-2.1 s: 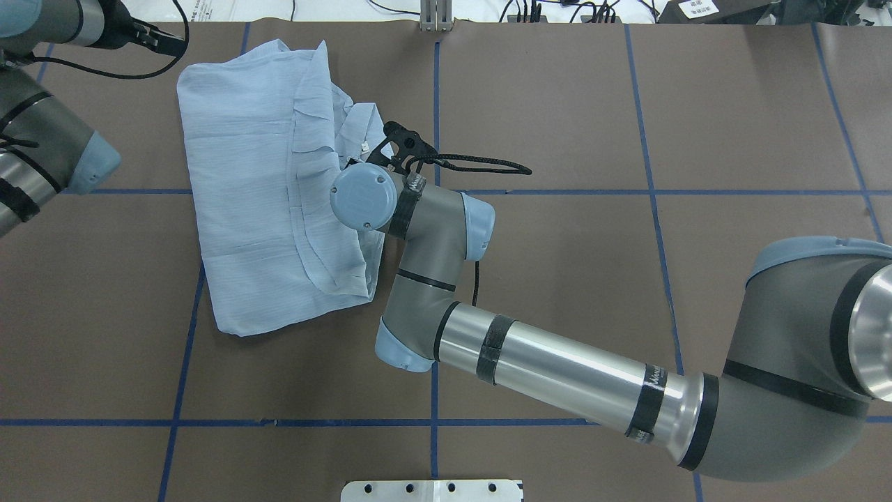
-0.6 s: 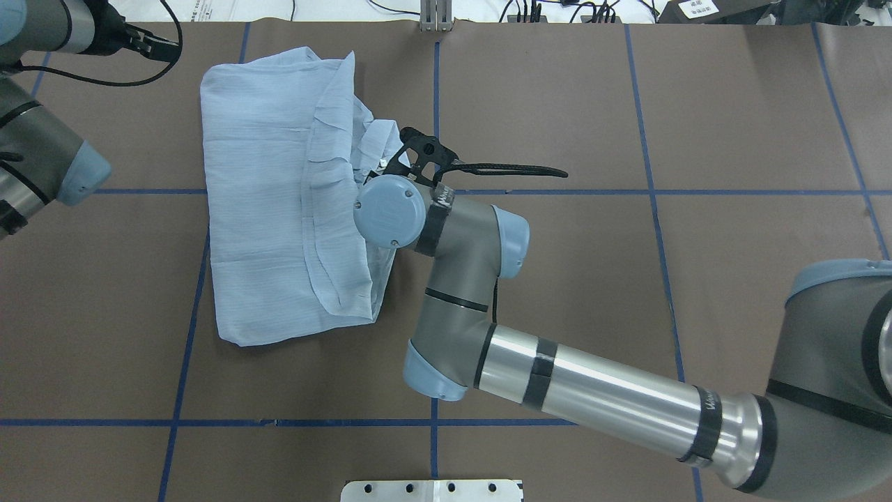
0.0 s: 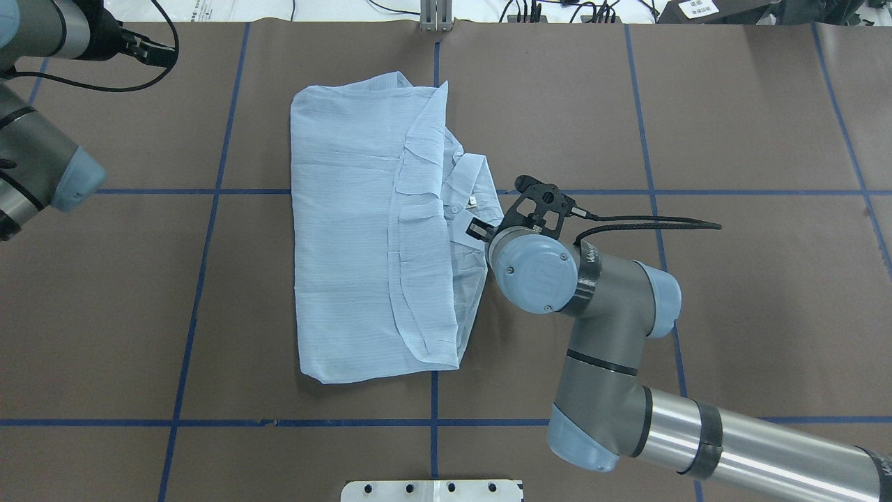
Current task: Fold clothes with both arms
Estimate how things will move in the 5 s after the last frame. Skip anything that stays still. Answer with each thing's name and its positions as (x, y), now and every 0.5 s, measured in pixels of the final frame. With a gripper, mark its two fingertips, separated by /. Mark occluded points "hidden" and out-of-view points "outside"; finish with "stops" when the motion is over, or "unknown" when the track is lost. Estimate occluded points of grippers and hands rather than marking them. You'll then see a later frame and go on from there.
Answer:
light blue shirt: (385, 230) (412, 238) stops
robot's right gripper: (496, 236)/(497, 236) (533, 242)/(534, 243) (484, 231)/(524, 243) (411, 232)/(463, 239) (411, 264)/(458, 257) (416, 309)/(451, 300) (426, 325)/(455, 316) (436, 330)/(456, 324) (441, 333)/(458, 328) (438, 338)/(455, 332) (437, 341)/(455, 335)

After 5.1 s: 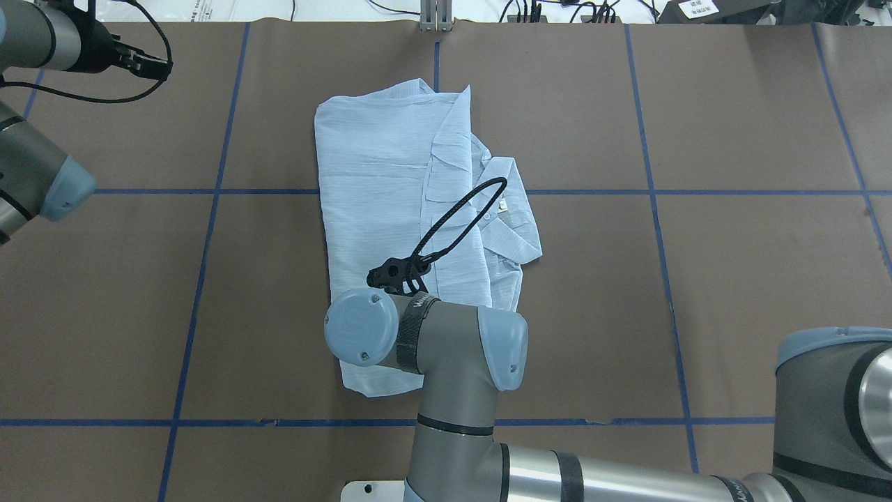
robot's right gripper: (436, 342)/(454, 336) (438, 345)/(453, 341) (463, 341)/(463, 341) (528, 324)/(529, 324) (557, 319)/(563, 318) (530, 305)/(575, 304) (482, 263)/(535, 260) (486, 274)/(536, 265) (492, 282)/(541, 270) (519, 263)/(567, 247) (598, 232)/(648, 213)

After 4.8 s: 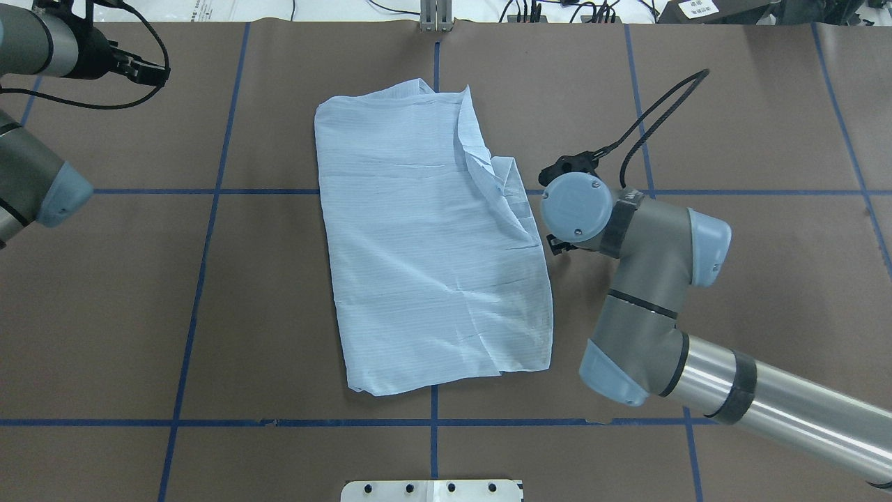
robot's left gripper: (118, 48)/(166, 73) (131, 56)/(178, 76) (192, 165)/(235, 173) (272, 289)/(317, 287) (321, 346)/(371, 343) (328, 364)/(370, 362) (335, 366)/(374, 365) (341, 370)/(372, 369) (353, 365)/(353, 365) stops
robot's right gripper: (572, 244)/(621, 225) (598, 212)/(651, 196) (562, 197)/(614, 196) (584, 207)/(632, 214) (587, 210)/(635, 218) (585, 212)/(633, 219) (583, 215)/(631, 222) (582, 217)/(630, 223) (579, 218)/(627, 225) (555, 235)/(601, 250) (485, 310)/(525, 337)

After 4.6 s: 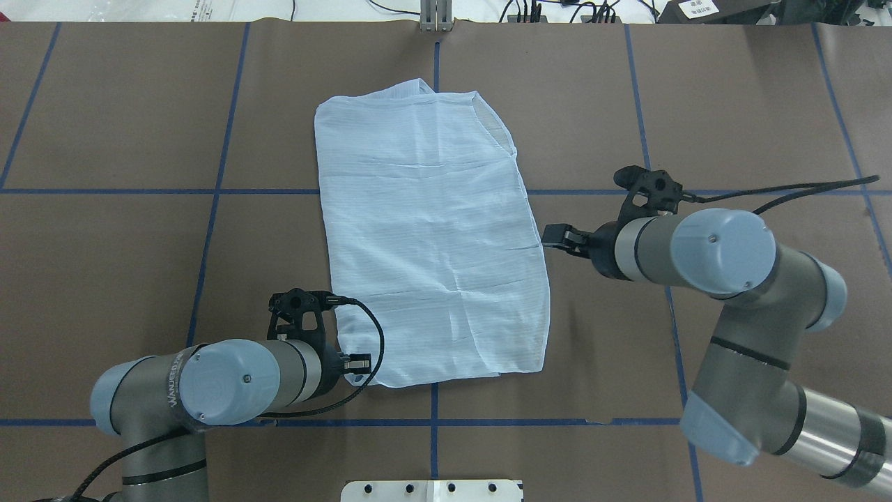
light blue shirt: (429, 238) (429, 238) (429, 238) (429, 238) (429, 238) (429, 238) (429, 238) (426, 245) (422, 262) (416, 295) (414, 268)
robot's left gripper: (352, 360)/(352, 360) (352, 358)/(352, 358) (352, 358)/(352, 358) (353, 357)/(353, 357) (353, 357)/(353, 357) (353, 357)/(354, 357) (354, 357)/(354, 357) (361, 357)/(361, 357) (357, 376)/(357, 376) (348, 384)/(348, 384) (329, 272)/(329, 272)
robot's right gripper: (547, 241)/(593, 258) (481, 319)/(519, 347) (476, 355)/(508, 384) (465, 348)/(495, 379) (466, 347)/(496, 377) (466, 346)/(492, 373) (471, 353)/(473, 355) (469, 340)/(470, 341) (489, 353)/(490, 354) (473, 355)/(474, 356) (439, 282)/(440, 282)

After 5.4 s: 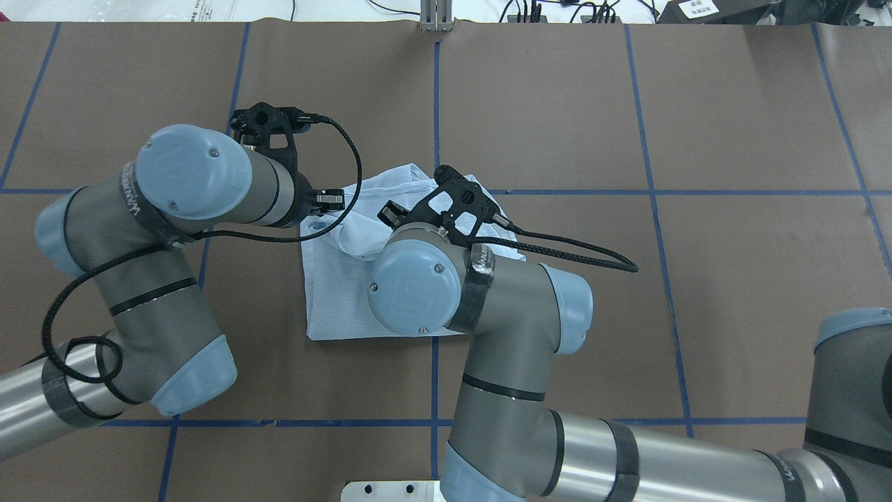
light blue shirt: (413, 258) (407, 249) (403, 246) (400, 243) (396, 238) (396, 234) stops
robot's left gripper: (319, 210)/(320, 210) (317, 191)/(317, 191) (316, 190)/(316, 190) (313, 185)/(313, 185) (283, 161)/(319, 165) (294, 195)/(344, 201) (297, 173)/(343, 176) (307, 161)/(346, 164) (313, 166)/(342, 169) (317, 171)/(317, 171) (297, 149)/(297, 149)
robot's right gripper: (423, 229)/(424, 230) (410, 182)/(411, 183) (406, 166)/(407, 167) (401, 162)/(405, 164) (385, 124)/(420, 139) (414, 119)/(464, 137) (419, 123)/(469, 139) (423, 129)/(472, 145) stops

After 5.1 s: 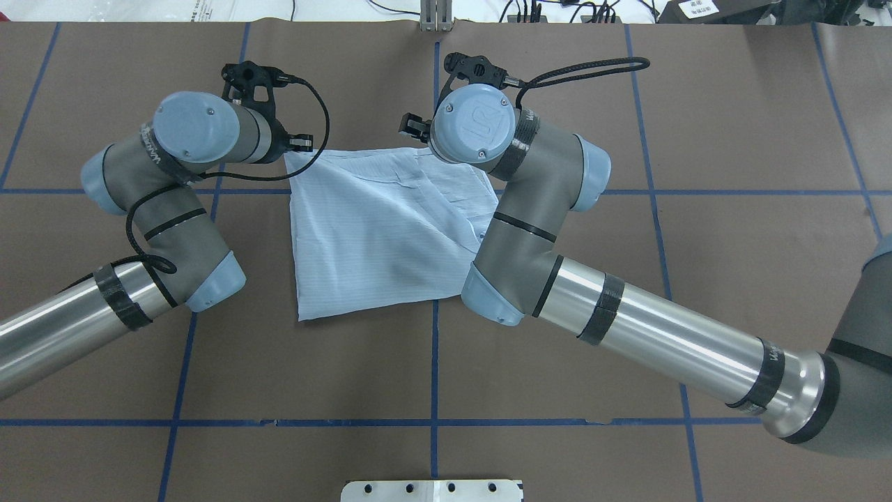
robot's left gripper: (292, 144)/(293, 144) (285, 136)/(301, 138) (245, 128)/(292, 140) (81, 104)/(130, 137) outside outside outside outside outside stops
robot's right gripper: (419, 134)/(468, 150) (419, 136)/(468, 152) (449, 117)/(500, 131) (637, 89)/(693, 85) (884, 130)/outside outside outside stops

